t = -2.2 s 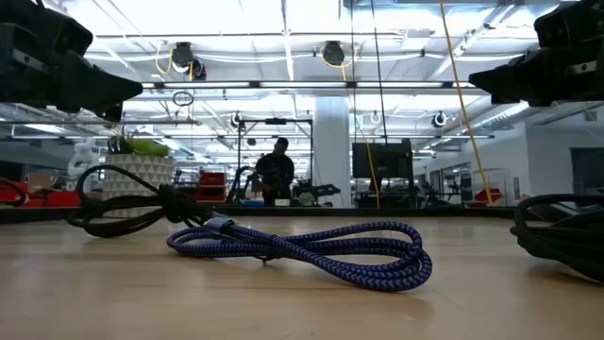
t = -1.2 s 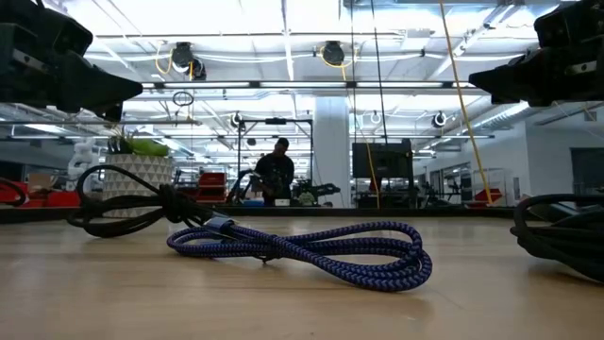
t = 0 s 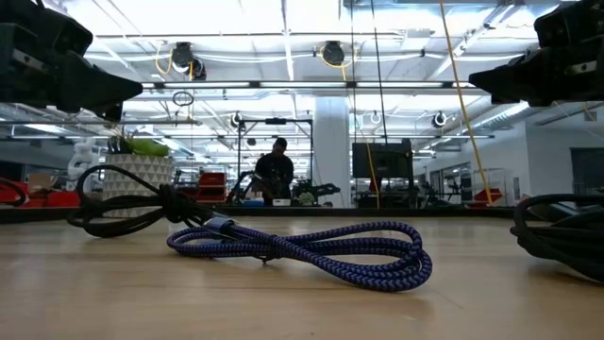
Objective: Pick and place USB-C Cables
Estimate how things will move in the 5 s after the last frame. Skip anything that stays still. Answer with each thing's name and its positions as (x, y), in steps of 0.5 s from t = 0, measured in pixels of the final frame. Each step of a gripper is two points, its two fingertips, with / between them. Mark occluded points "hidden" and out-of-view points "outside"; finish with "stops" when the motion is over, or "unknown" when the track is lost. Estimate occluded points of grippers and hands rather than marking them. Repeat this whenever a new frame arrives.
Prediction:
robot's left gripper: (140, 90)/(140, 90) (140, 90)/(140, 90) (140, 90)/(140, 90) (140, 90)/(140, 90) (140, 90)/(140, 90) (140, 90)/(140, 90) (141, 88)/(141, 88) (141, 87)/(141, 87) outside outside outside
robot's right gripper: (476, 85)/(476, 85) (476, 85)/(476, 85) (476, 79)/(476, 79) (475, 23)/(475, 23) outside outside outside outside outside outside outside

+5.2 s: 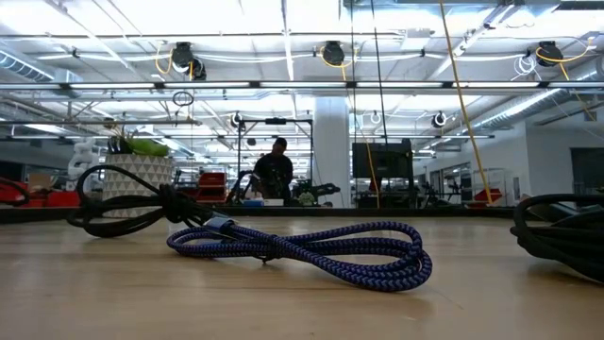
thick black coiled cable: (572, 237) (572, 237) (572, 237) (572, 237) (572, 237) (572, 237) (572, 237) (572, 237) (573, 236) (574, 231) (573, 189)

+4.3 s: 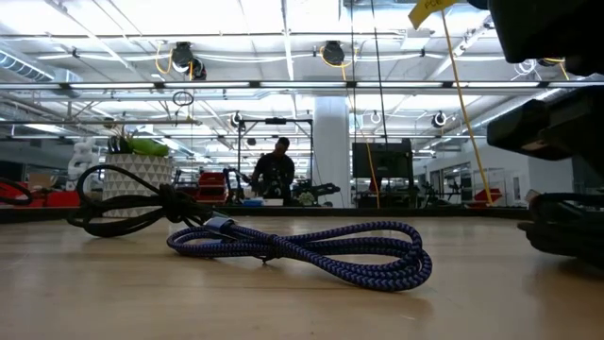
thick black coiled cable: (576, 231) (572, 230) (574, 127) hidden hidden hidden hidden hidden hidden hidden hidden

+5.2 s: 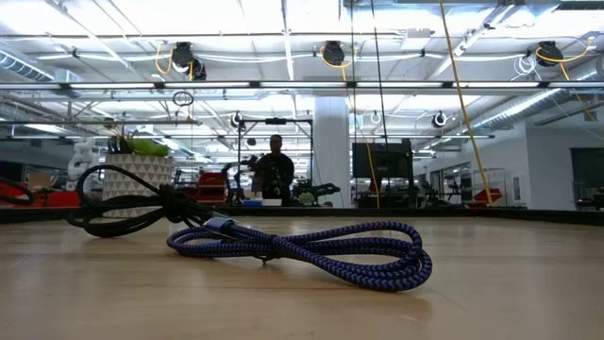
robot's left gripper: outside outside outside outside outside outside outside outside outside outside (225, 35)/(225, 35)

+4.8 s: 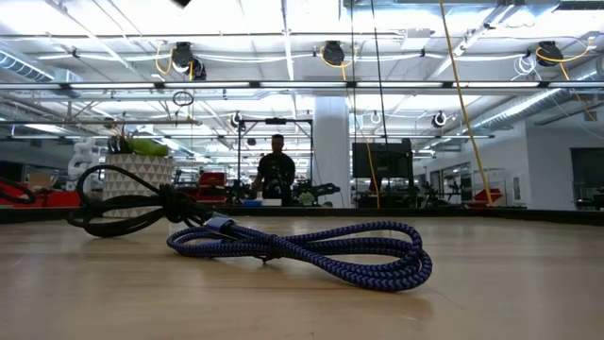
black knotted cable bundle: (147, 205) (147, 205) (147, 205) (147, 208) (151, 210) (166, 204) (205, 158) (242, 61) hidden hidden hidden
robot's left gripper: outside (178, 89)/(180, 84) (146, 170)/(150, 165) (128, 195)/(131, 192) (126, 221)/(129, 220) (137, 228)/(137, 227) (181, 188)/(181, 187) (231, 91)/(231, 89) outside outside outside

